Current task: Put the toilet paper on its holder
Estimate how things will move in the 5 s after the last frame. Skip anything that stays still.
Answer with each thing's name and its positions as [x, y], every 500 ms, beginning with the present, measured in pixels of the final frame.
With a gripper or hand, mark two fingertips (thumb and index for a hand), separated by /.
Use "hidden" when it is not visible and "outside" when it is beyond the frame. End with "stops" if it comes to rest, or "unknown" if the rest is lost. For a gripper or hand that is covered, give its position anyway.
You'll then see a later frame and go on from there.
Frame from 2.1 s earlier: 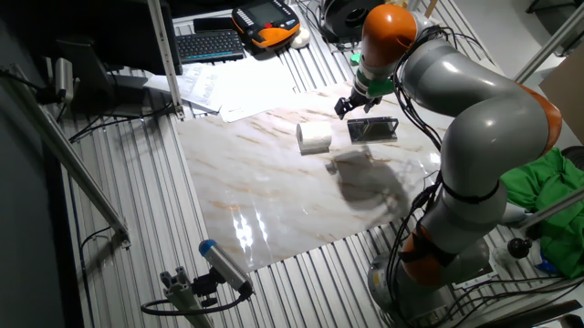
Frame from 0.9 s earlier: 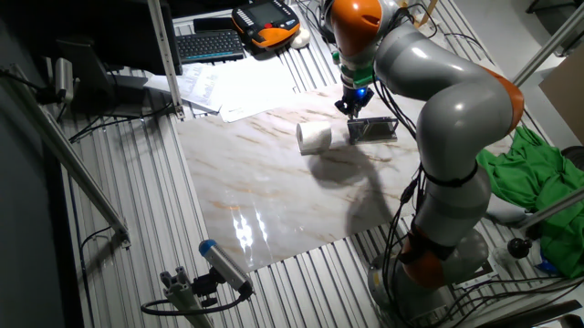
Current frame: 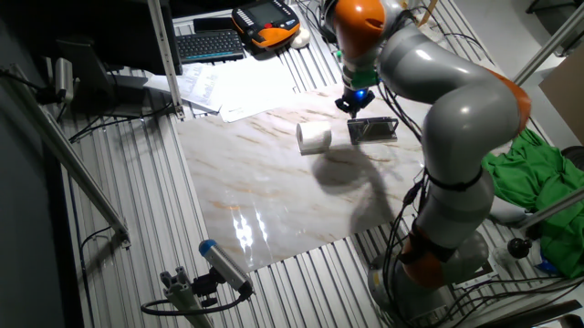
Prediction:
gripper: [353, 118]/[353, 118] [346, 112]/[346, 112] [343, 111]/[343, 111] [343, 111]/[343, 111] [343, 111]/[343, 111] [338, 109]/[343, 113] [323, 106]/[335, 117] [316, 108]/[330, 128] stops

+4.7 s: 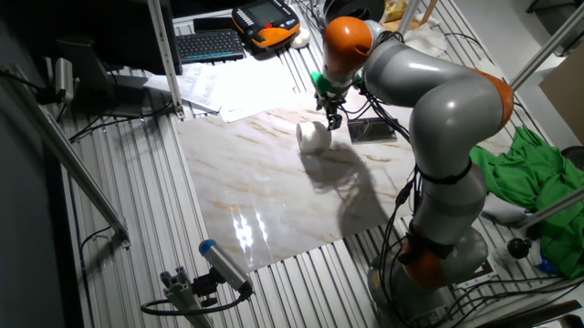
white toilet paper roll: [314, 136] [314, 136] [314, 136] [314, 136] [314, 136] [314, 136] [312, 136] [313, 133] [323, 131] [332, 129] [347, 123]
gripper: [317, 111]/[327, 130] [317, 110]/[327, 130] [315, 113]/[323, 133] [312, 116]/[319, 136] [310, 118]/[318, 138] [309, 121]/[317, 142] [309, 126]/[316, 141] [310, 125]/[317, 137] [321, 120]/[327, 132] [331, 119]/[338, 131] [343, 115]/[350, 127]

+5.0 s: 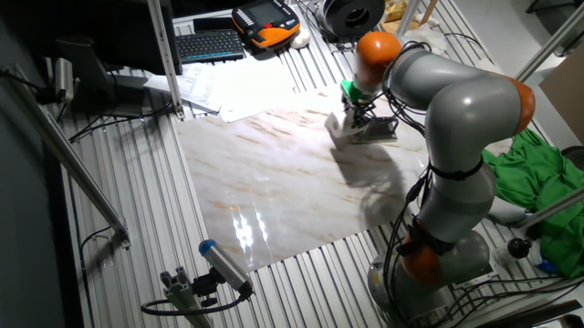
white toilet paper roll: [347, 123] [351, 123] [355, 124] [359, 125] [361, 126] [362, 125] [365, 124] [370, 124] [375, 123] stops
metal toilet paper holder: [372, 129] [375, 129] [378, 129] [381, 129] [382, 129] stops
gripper: [343, 115]/[350, 127] [349, 116]/[356, 128] [353, 117]/[360, 129] [353, 119]/[360, 131] [357, 119]/[365, 131] [358, 119]/[365, 131] [363, 117]/[370, 129] [369, 116]/[377, 128] [376, 114]/[384, 126] stops

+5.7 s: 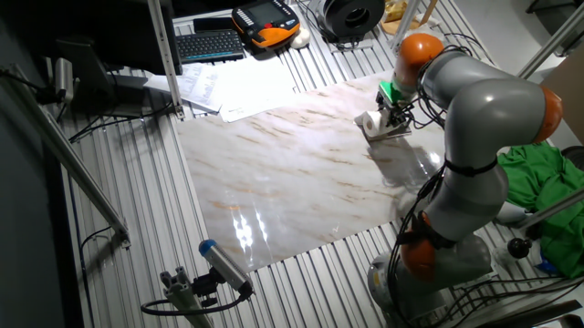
white toilet paper roll: [380, 121] [380, 121] [380, 122] [381, 123] [385, 122] [390, 122] [395, 121] [396, 120] stops
gripper: [377, 114]/[385, 126] [378, 114]/[385, 126] [377, 115]/[386, 125] [377, 115]/[386, 125] [382, 115]/[391, 126] [387, 113]/[397, 123] [393, 113]/[402, 123] [394, 113]/[404, 123] [394, 112]/[404, 123] [392, 109]/[404, 122] [389, 104]/[404, 121]

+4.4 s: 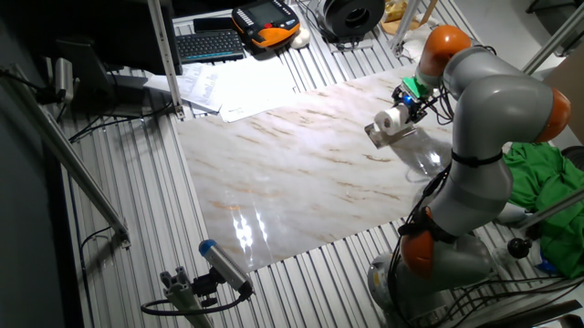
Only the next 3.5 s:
human hand: outside outside outside outside outside [177, 18]/[183, 22] [195, 32]/[204, 41] [181, 42]/[190, 47]
gripper: [393, 109]/[404, 123] [390, 105]/[405, 122] [382, 101]/[395, 115] [374, 104]/[383, 111] [367, 118]/[369, 119] [365, 124]/[365, 124] stops

